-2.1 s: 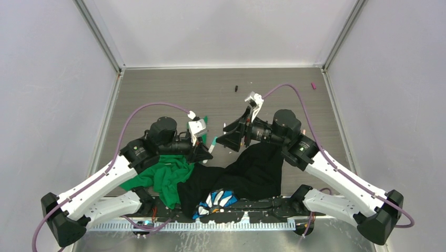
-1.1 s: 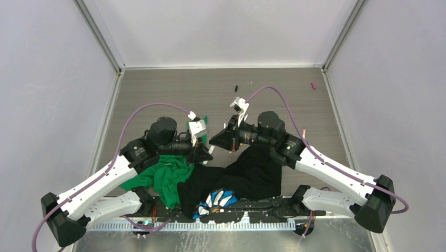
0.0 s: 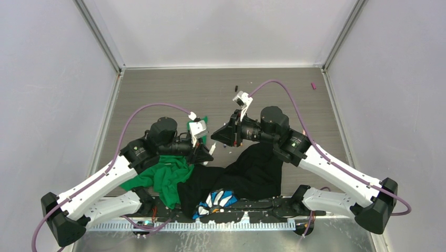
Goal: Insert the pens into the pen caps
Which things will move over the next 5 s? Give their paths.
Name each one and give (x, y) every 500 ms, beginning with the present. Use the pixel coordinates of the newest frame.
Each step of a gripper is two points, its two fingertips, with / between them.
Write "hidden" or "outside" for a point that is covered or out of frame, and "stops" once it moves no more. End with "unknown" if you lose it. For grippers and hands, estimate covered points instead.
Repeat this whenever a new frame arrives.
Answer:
white pen: (210, 154) (209, 154) (209, 154) (208, 155) (207, 156) (206, 157) (204, 160) (202, 162) (201, 163) (199, 165) (197, 169)
robot's left gripper: (213, 156)/(213, 158) (213, 156)/(213, 158) (212, 157)/(212, 158) (212, 157)/(212, 158) (211, 156)/(212, 157) (209, 158)/(209, 159) (207, 162)/(208, 163) (203, 163)/(204, 164) (202, 162)/(203, 164) (201, 165)/(202, 166) (198, 169)/(199, 170)
robot's right gripper: (212, 135)/(214, 133) (212, 136)/(214, 135) (211, 139)/(212, 137) (211, 140)/(212, 138) (209, 142)/(211, 140) (207, 144)/(208, 143) (206, 148)/(207, 147) (202, 149)/(204, 148) (202, 149)/(203, 148) (199, 152)/(201, 151) (197, 157)/(199, 157)

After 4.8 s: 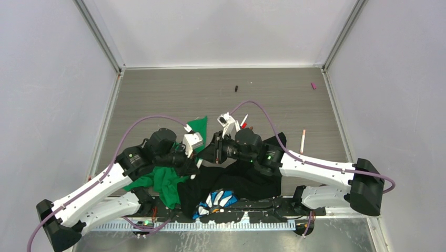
white pen: (197, 168) (196, 170) (194, 173) (193, 174) (192, 177) (200, 164) (207, 149) (206, 143) (214, 130) stops
robot's left gripper: (199, 168)/(200, 169) (197, 170)/(197, 171) (196, 173)/(196, 174) (195, 173)/(196, 174) (193, 176)/(194, 177) (203, 162)/(203, 163) (209, 149)/(210, 150) (208, 144)/(209, 145) (219, 127)/(220, 127) (212, 131)/(213, 131) (201, 131)/(217, 131)
robot's right gripper: (198, 156)/(199, 155) (196, 159)/(198, 158) (195, 163)/(197, 162) (195, 164)/(196, 163) (192, 167)/(194, 166) (205, 152)/(207, 151) (211, 138)/(213, 137) (219, 132)/(221, 131) (263, 119)/(266, 120) (269, 121)/(271, 122) (264, 117)/(277, 120)

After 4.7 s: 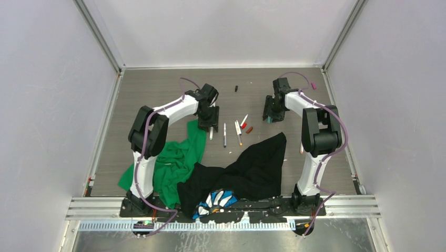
white marker with dark end: (225, 135) (225, 135) (225, 135) (224, 137) (223, 139) (229, 137) (229, 137) (227, 135) (191, 103) (183, 111) (183, 111)
robot's left gripper: (209, 131)/(217, 131) (203, 128)/(220, 130) (215, 138)/(228, 140) (222, 139)/(224, 139) (223, 141)/(223, 141) (229, 140)/(229, 140) (227, 139)/(231, 141) (229, 138)/(230, 138) (194, 107)/(194, 107) (185, 116)/(186, 117) (186, 117)/(186, 117)
robot's right gripper: (265, 119)/(274, 121) (266, 113)/(280, 116) (266, 121)/(279, 124) (266, 120)/(279, 123) (250, 117)/(260, 121) (226, 125)/(232, 126) (227, 125)/(228, 125) (226, 122)/(227, 122) (239, 127)/(248, 129) (247, 128)/(257, 129) (247, 127)/(257, 127)

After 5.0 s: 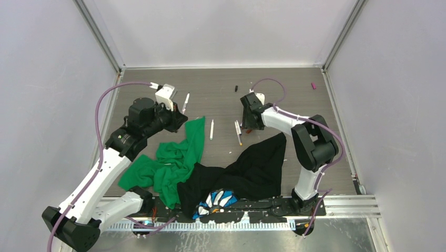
white marker with dark end: (183, 111) (183, 111) (183, 111) (183, 111) (183, 111) (183, 111) (183, 111) (181, 111) (193, 116) (205, 121) (208, 123)
red-brown pen cap: (249, 129) (249, 129) hidden hidden (254, 127) (254, 127) (254, 127) (254, 127) (250, 127) (224, 111) (223, 102)
robot's left gripper: (185, 117)/(186, 117) (185, 117)/(186, 117) (185, 117)/(186, 117) (185, 117)/(186, 117) (185, 117)/(186, 117) (185, 117)/(186, 117) (185, 117)/(186, 117) (184, 116)/(185, 117) (196, 121)/(196, 122) (209, 130)/(209, 130) (210, 132)/(210, 132)
robot's right gripper: (247, 127)/(257, 128) (248, 131)/(258, 131) (255, 134)/(263, 134) (261, 132)/(269, 132) (259, 125)/(267, 125) (253, 121)/(260, 121) (252, 124)/(257, 124) (253, 126)/(256, 126) (250, 126)/(251, 127) (224, 107)/(224, 108) (224, 99)/(224, 98)

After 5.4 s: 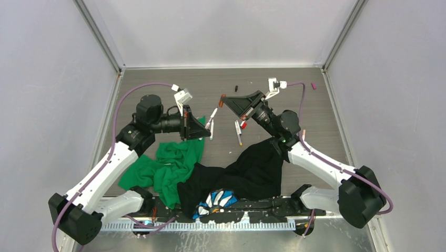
red-brown pen cap: (222, 101) (221, 101) (221, 101) (220, 100) (221, 100) (221, 100) (221, 101) (220, 103) (216, 106) (214, 109) (211, 116)
robot's right gripper: (223, 97)/(223, 96) (222, 97)/(222, 97) (221, 97)/(222, 97) (222, 97)/(222, 96) (222, 96)/(223, 96) (222, 97)/(223, 96) (222, 97)/(222, 97) (220, 99)/(221, 99) (217, 103)/(217, 102) (215, 107)/(215, 107) (211, 114)/(211, 114)

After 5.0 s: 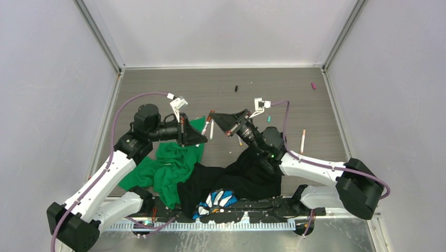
white marker with dark end: (204, 130) (203, 146) (276, 120) (291, 143) (294, 148) (294, 148) hidden hidden (294, 148) stops
red-brown pen cap: (210, 116) (206, 130) hidden (296, 137) (296, 137) hidden hidden hidden (297, 137) stops
white pen with yellow end: (238, 134) hidden (238, 134) (238, 134) (238, 134) (238, 134) (238, 134) (235, 131) (221, 115) (215, 112) (212, 114)
robot's left gripper: (206, 137)/(207, 137) (203, 132)/(208, 138) (191, 117)/(205, 128) (168, 113)/(188, 116) (165, 113)/(185, 116) (163, 112)/(184, 115) (163, 112)/(184, 115) (165, 115)/(185, 115) (198, 125)/(210, 121) (211, 118)/(219, 116) (216, 116)/(216, 116)
robot's right gripper: (210, 115)/(211, 114) (207, 125)/(208, 124) (280, 102)/(282, 102) (297, 135)/(299, 136) (286, 125)/(299, 127) (238, 134)/(245, 133) (238, 141)/(243, 140) (236, 140)/(239, 140) (221, 124)/(222, 124) (214, 122)/(215, 122) (213, 124)/(215, 123)

